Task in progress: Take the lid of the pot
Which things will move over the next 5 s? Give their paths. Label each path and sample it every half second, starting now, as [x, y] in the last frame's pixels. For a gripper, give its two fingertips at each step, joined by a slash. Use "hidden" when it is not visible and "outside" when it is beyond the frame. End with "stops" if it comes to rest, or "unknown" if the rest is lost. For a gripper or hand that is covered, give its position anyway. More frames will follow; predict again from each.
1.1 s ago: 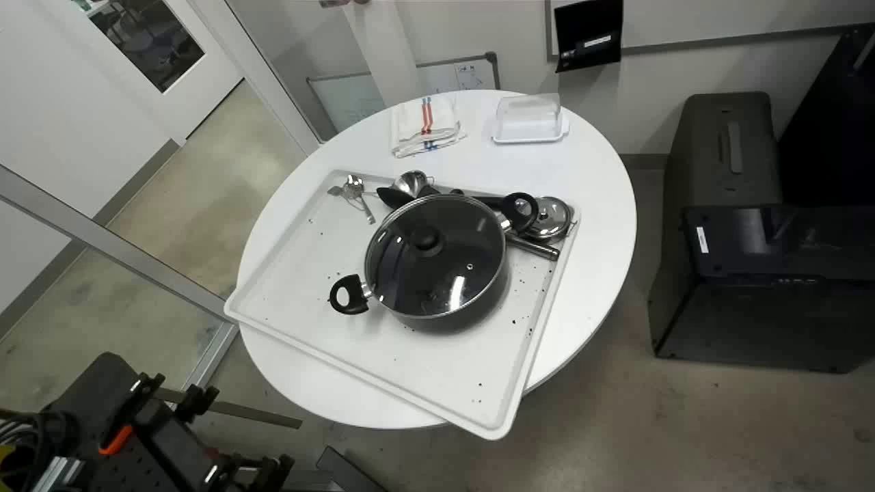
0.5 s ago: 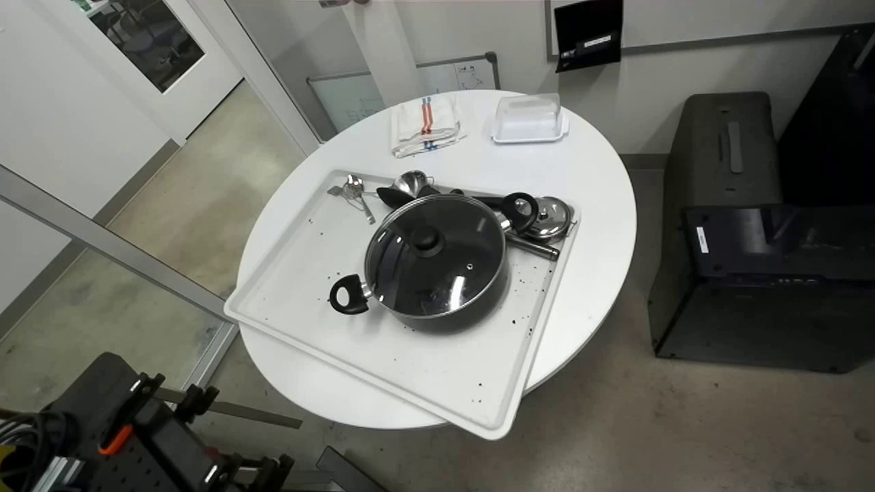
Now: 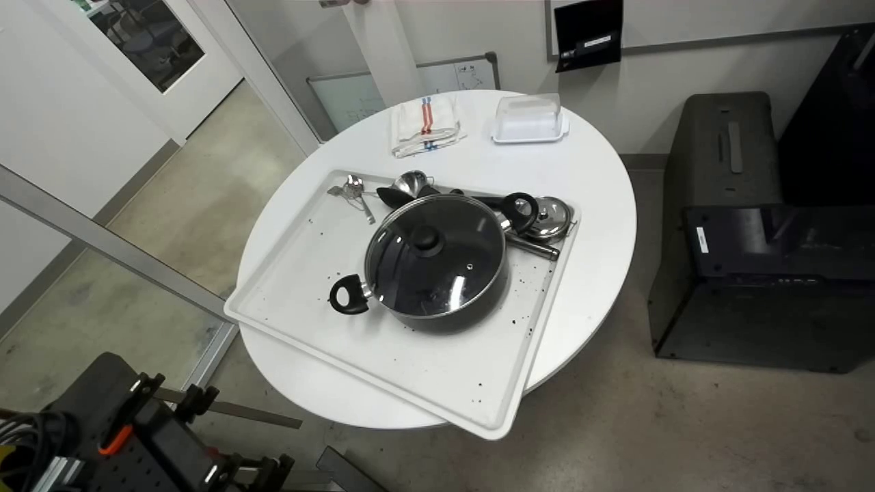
gripper: outside outside [36, 21]/outside [215, 106]/[184, 85] [308, 157]/[288, 129] [367, 187]/[357, 153] [387, 215]/[387, 178] [391, 242]/[401, 204] [402, 267]/[420, 228] [416, 261]/[435, 221] [419, 260]/[438, 220]

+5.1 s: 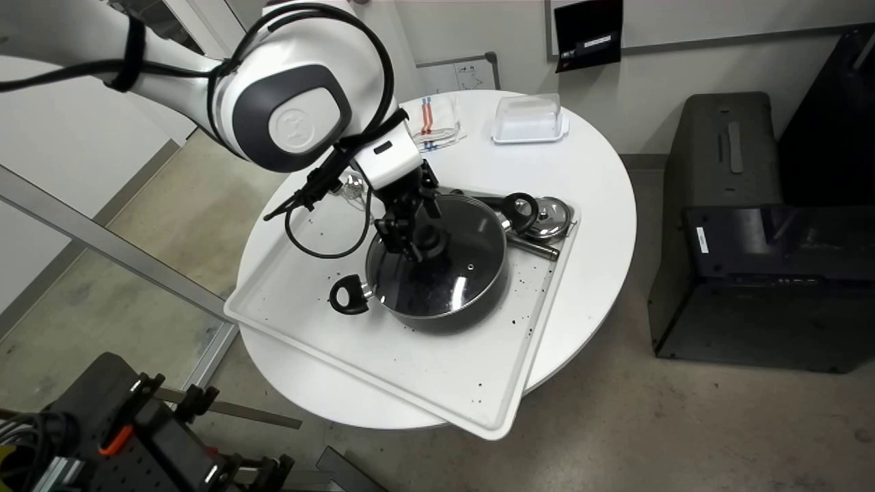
glass pot lid with black knob: [435, 254] [435, 254] [435, 251] [429, 233] [406, 195] [365, 181] [346, 202] [329, 225] [316, 245] [318, 255] [322, 265]
gripper: [419, 260]/[438, 221] [425, 257]/[437, 228] [427, 252]/[436, 231] [423, 233]/[432, 211] [399, 191]/[405, 170] [359, 175]/[360, 159] [329, 184]/[326, 171] [316, 213]/[310, 204] [313, 233]/[304, 227] [316, 241]/[305, 237] [323, 256]/[310, 251]

